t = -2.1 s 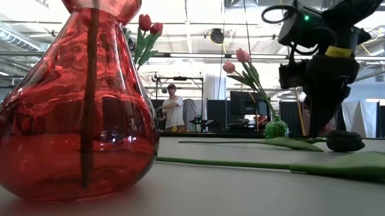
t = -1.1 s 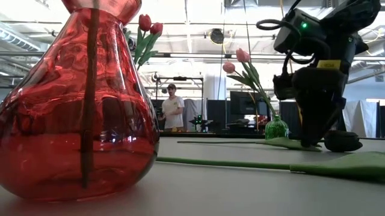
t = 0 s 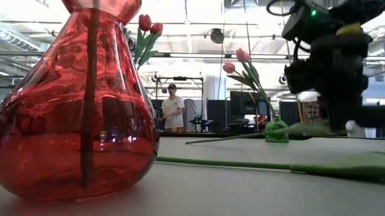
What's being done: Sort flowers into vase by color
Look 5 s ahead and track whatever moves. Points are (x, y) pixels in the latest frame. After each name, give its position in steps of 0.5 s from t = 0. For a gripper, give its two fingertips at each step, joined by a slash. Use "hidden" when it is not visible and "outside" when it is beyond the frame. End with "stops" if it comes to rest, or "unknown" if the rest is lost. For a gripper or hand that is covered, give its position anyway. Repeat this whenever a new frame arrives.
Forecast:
dark tulip with green stem: (301, 130) (282, 76) (233, 26) (222, 11) hidden hidden (179, 6) stops
robot's right gripper: (332, 132)/(332, 132) (322, 60)/(322, 60) outside outside outside outside outside outside outside stops

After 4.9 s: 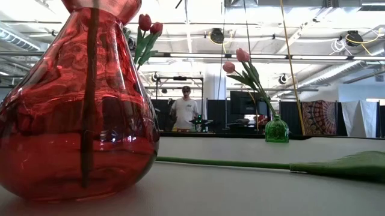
dark tulip with green stem: (179, 4) (179, 4) (180, 4) (180, 3) (170, 2) (165, 2) hidden hidden hidden hidden hidden
robot's right gripper: outside outside outside outside outside outside outside outside outside outside/(245, 8) outside/(245, 6)

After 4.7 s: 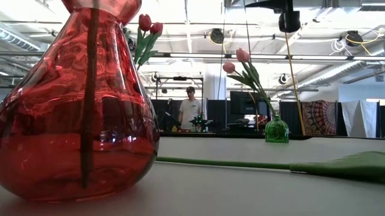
robot's right gripper: outside/(245, 6) outside/(246, 2) outside outside outside stops

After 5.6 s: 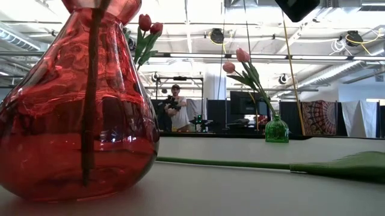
dark tulip with green stem: (103, 6) (92, 13) (82, 31) (74, 78) stops
robot's right gripper: outside outside outside outside outside outside outside outside outside outside/(308, 9) outside/(307, 6)

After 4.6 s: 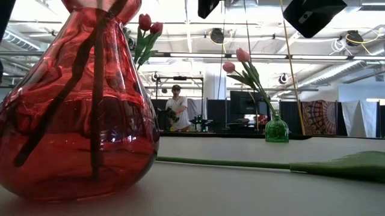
robot's left gripper: outside outside outside (261, 16)/(266, 4) (265, 38)/(271, 27) (258, 50)/(264, 39) (258, 77)/(265, 67) (257, 109)/(264, 101) (264, 110)/(271, 99) (262, 115)/(269, 104) (263, 113)/(271, 101)
robot's right gripper: outside/(307, 7) outside/(307, 6) outside/(310, 8) outside/(310, 9) outside/(309, 9) (357, 1)/(334, 29) outside/(357, 2) outside outside/(336, 8) outside/(334, 11) (350, 7)/(334, 27)

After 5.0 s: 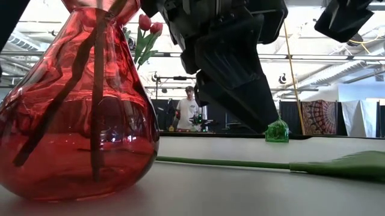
green flower stem with broad leaves: (325, 167) (325, 167) (325, 167) (325, 167) (325, 167) (326, 167) (328, 166) (328, 163) (332, 144) (337, 113) (340, 94)
robot's left gripper: (263, 113)/(271, 101) (273, 130)/(282, 122) (272, 130)/(282, 122) (272, 131)/(282, 122) (272, 129)/(282, 117) (281, 118)/(292, 105) (303, 89)/(316, 68) (313, 74)/(328, 50) (313, 74)/(328, 50) (312, 75)/(327, 51) (308, 81)/(323, 60)
robot's right gripper: (350, 7)/(334, 27) (370, 21)/(350, 43) outside outside outside outside outside outside outside outside outside

